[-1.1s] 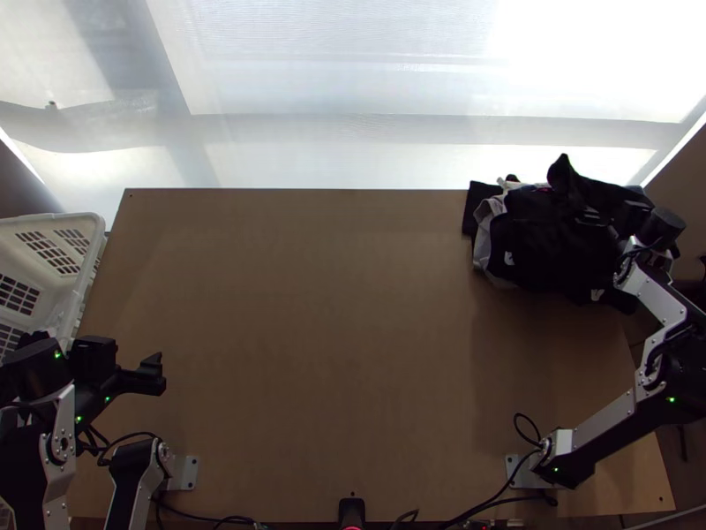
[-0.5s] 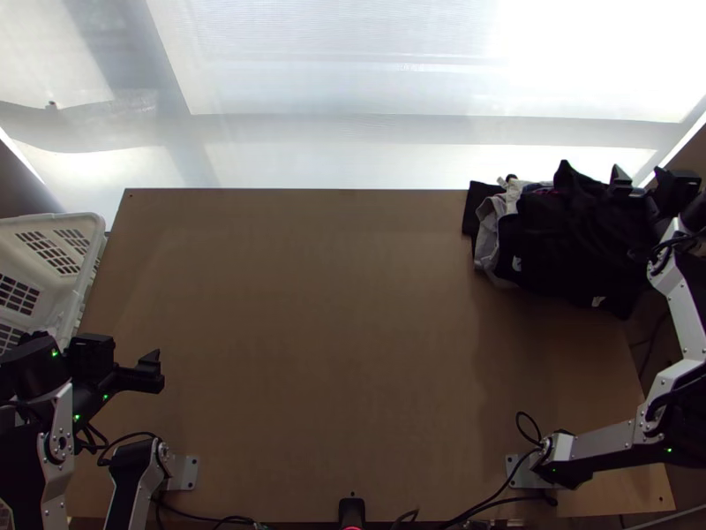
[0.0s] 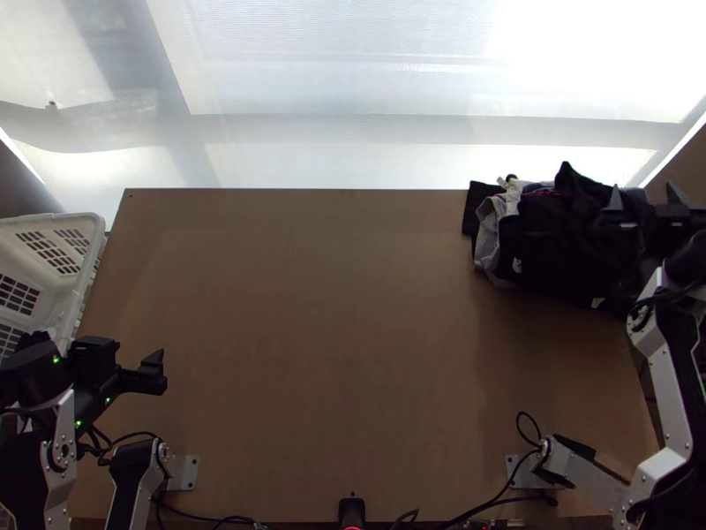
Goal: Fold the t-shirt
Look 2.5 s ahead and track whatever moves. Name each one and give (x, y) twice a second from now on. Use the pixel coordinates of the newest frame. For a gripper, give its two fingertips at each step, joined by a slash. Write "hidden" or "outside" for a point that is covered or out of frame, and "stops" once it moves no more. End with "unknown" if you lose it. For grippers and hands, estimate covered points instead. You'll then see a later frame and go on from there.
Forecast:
robot's left gripper: (122, 345)/(167, 353) (123, 333)/(171, 344) (153, 315)/(198, 336) (186, 325)/(222, 349) (196, 332)/(229, 358) (197, 334)/(230, 359)
robot's right gripper: (608, 180)/(664, 178) (570, 259)/(631, 256) (524, 314)/(576, 305) (509, 333)/(555, 319) stops

